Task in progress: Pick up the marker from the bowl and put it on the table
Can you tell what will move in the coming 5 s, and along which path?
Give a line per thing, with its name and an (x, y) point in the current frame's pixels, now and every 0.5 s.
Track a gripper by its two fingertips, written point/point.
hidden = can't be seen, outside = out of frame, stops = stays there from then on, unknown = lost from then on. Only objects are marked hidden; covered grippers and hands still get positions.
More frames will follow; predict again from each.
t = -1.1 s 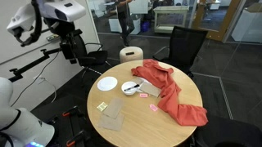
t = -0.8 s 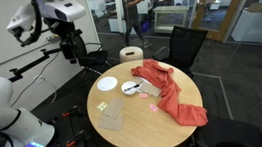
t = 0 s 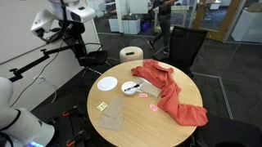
gripper: (85, 61)/(83, 50) (105, 67)/(102, 57) (116, 75)/(113, 66) (121, 82)/(119, 74) (120, 84)/(118, 76) (120, 85)/(119, 77) (125, 87)/(124, 79) (129, 89)/(128, 82) (131, 88)/(129, 82) (131, 89)/(130, 84) (133, 90)/(131, 85)

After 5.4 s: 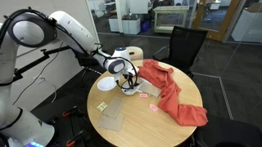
black marker: (132, 87) (130, 82) (128, 76) (117, 74) (108, 77) (106, 84) (105, 89) (108, 92) (109, 94) stops
gripper: (133, 88)/(132, 87) (134, 84)/(134, 83) (131, 77)/(130, 75) (119, 73)/(118, 72) (109, 78)/(109, 76) (107, 85)/(106, 84) (107, 90)/(106, 89) (110, 93)/(109, 92) (112, 94)/(110, 91) (115, 89)/(110, 84) (114, 81)/(109, 77)

